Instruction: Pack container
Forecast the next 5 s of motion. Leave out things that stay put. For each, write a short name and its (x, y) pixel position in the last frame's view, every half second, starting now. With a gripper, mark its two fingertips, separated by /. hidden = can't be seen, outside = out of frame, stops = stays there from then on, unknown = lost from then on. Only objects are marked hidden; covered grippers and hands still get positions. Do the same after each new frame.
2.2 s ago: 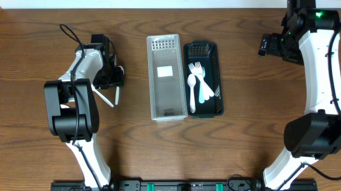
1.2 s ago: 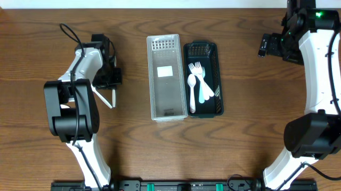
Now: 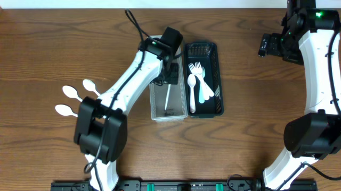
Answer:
white plastic spoon: (97, 93) (97, 93) (97, 93) (97, 93) (97, 93) (97, 93) (99, 91) (101, 89) (114, 73) hidden hidden
robot's left gripper: (156, 78)/(171, 79) (82, 64)/(109, 53) (91, 94)/(110, 79) (97, 96)/(115, 82) (95, 99)/(113, 85) (94, 100)/(112, 85) (102, 94)/(106, 91) (103, 93)/(104, 92) (112, 81)/(112, 81) (166, 70)/(169, 70) (161, 78)/(170, 77)

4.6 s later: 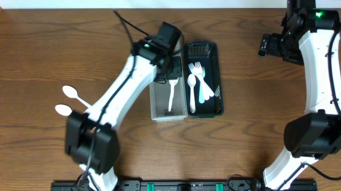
white plastic spoon: (79, 98) (79, 98) (79, 98) (79, 98) (79, 98) (80, 99) (82, 97) (97, 83) (140, 81) (162, 90) (159, 94)
robot's left gripper: (168, 75)/(173, 74) (155, 72)/(164, 71) (67, 81)/(79, 69) (75, 107)/(84, 95) (78, 106)/(87, 95) (81, 103)/(85, 98) (83, 102)/(84, 102) (97, 82)/(98, 81) (157, 79)/(158, 78) (160, 89)/(166, 89) (88, 71)/(102, 64)

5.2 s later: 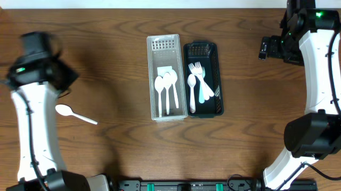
white plastic spoon: (75, 114) (75, 114) (74, 119) (74, 119) (74, 117) (95, 104) (151, 78) (167, 88) (168, 91) stops
robot's left gripper: (54, 92)/(66, 79) (61, 124)/(69, 111) (70, 126)/(77, 114) (72, 121)/(75, 116) (73, 120)/(74, 118) (78, 94)/(78, 93) (155, 64)/(156, 64) (160, 85)/(167, 85) (120, 52)/(149, 51) (64, 20)/(93, 10) (53, 45)/(89, 38)
robot's right gripper: (262, 57)/(292, 62) (262, 56)/(292, 61) (262, 57)/(292, 62) (262, 57)/(292, 62) (262, 57)/(292, 62) (262, 56)/(292, 61) (262, 56)/(292, 61) (262, 56)/(292, 61) (259, 36)/(288, 40) (252, 3)/(283, 1) (279, 27)/(317, 25)

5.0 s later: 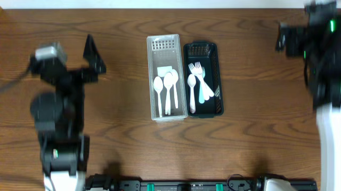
robot's left gripper: (53, 45)/(89, 38) (59, 87)/(95, 82) (71, 100)/(104, 96) (84, 136)/(113, 131) (85, 143)/(114, 139) (85, 143)/(114, 139) (85, 143)/(114, 139) (85, 143)/(114, 139) (85, 143)/(114, 139) (82, 142)/(112, 138) (84, 112)/(113, 110)
robot's right gripper: (279, 27)/(317, 25) (263, 100)/(298, 97) (260, 111)/(295, 109) (255, 133)/(287, 130) (259, 119)/(294, 115) (256, 101)/(290, 100) (255, 104)/(283, 107) (250, 105)/(279, 106) stops

